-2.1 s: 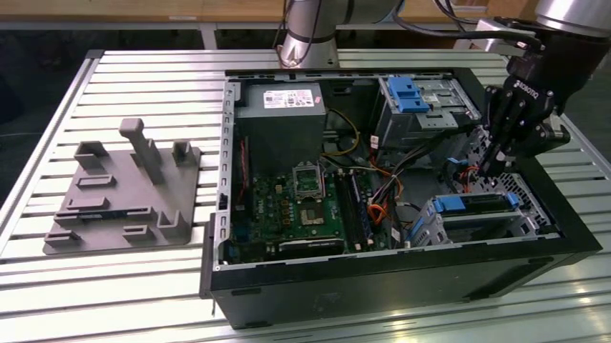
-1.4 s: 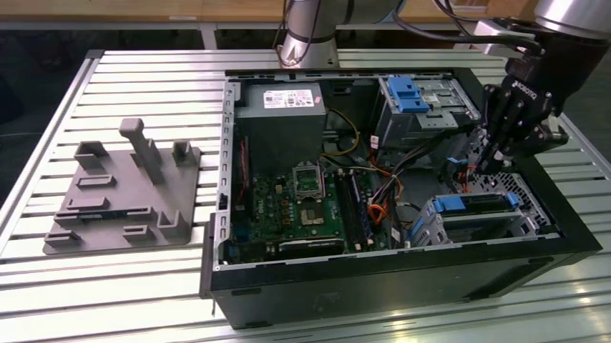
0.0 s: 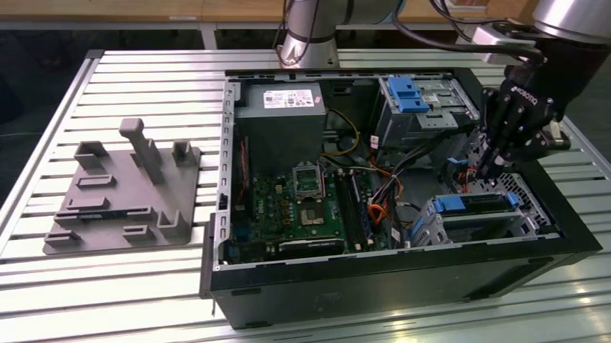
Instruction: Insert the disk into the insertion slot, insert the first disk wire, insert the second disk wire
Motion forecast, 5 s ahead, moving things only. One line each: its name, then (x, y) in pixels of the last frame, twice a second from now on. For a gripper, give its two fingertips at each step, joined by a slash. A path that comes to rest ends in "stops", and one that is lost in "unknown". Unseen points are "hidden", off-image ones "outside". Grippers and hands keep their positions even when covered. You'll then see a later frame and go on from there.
gripper: (485, 171)/(487, 175) (487, 171)/(490, 175) (489, 173)/(492, 177) (490, 177)/(493, 180) (490, 180)/(493, 184) (491, 184)/(494, 188) (493, 186)/(495, 190) stops

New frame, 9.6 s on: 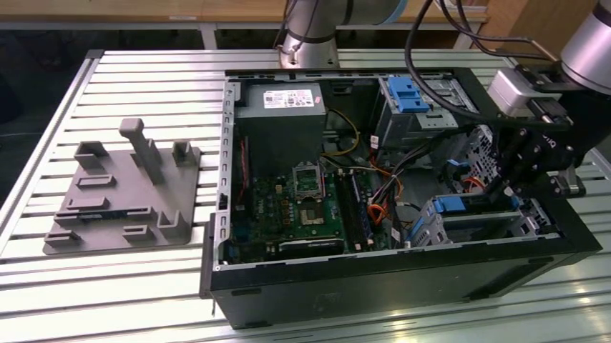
gripper: (493, 196)/(496, 201) (493, 191)/(500, 202) (501, 181)/(510, 194) (508, 172)/(517, 185) (504, 169)/(513, 181) stops

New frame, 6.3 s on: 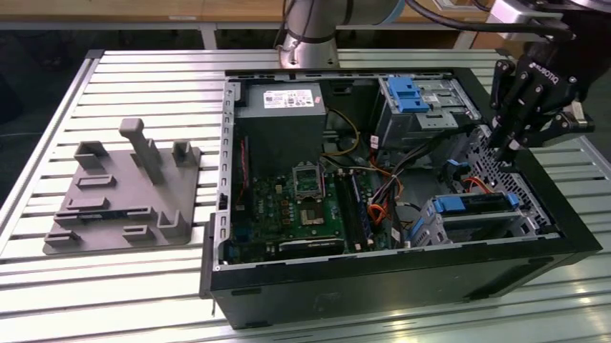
gripper: (493, 149)/(501, 160) (484, 151)/(493, 161) (473, 154)/(481, 164) (466, 156)/(475, 166) (463, 158)/(472, 168) (460, 160)/(470, 170) (456, 163)/(465, 173) (458, 165)/(467, 175) (460, 162)/(470, 172) (456, 163)/(465, 173) (456, 164)/(464, 174)

